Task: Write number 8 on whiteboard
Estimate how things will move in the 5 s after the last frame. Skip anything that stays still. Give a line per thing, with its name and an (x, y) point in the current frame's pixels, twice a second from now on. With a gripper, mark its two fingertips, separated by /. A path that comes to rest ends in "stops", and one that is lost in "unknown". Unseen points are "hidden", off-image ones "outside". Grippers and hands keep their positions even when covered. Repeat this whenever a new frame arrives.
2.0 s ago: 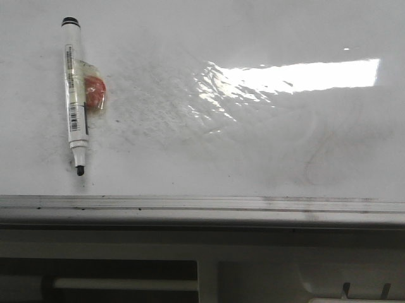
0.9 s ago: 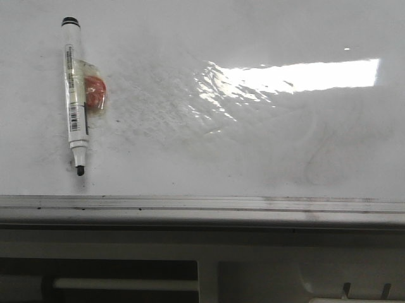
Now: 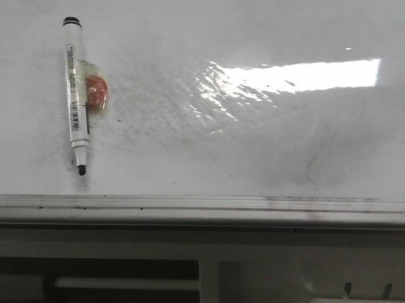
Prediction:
white marker with taped red magnet: (78, 95) (78, 95) (77, 95) (98, 92) (153, 88) (161, 87) (166, 84) hidden hidden hidden (366, 27)
left gripper: outside outside (86, 128)/(54, 144) (92, 150)/(83, 145) (113, 181)/(114, 151) (126, 178)/(127, 147) (130, 170)/(129, 140) outside outside outside outside
right gripper: outside outside outside outside outside (142, 94)/(166, 78) (159, 68)/(176, 63) outside outside outside (380, 16)/(390, 19)

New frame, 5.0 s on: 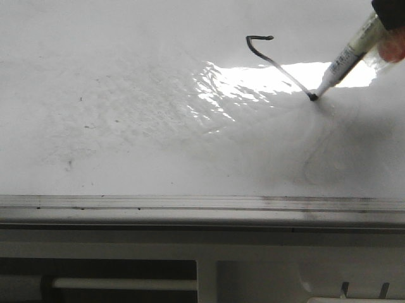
white marker with taped red magnet: (375, 33) (303, 4) (315, 0) hidden (154, 27) (150, 31) (157, 7) (163, 17) (170, 54) (175, 73) (175, 76)
left gripper: outside outside outside outside (147, 147)/(132, 92) (159, 155)/(155, 119) (179, 119)/(170, 106) (187, 74)/(169, 78) (193, 100)/(176, 105) (211, 89)/(166, 103) outside

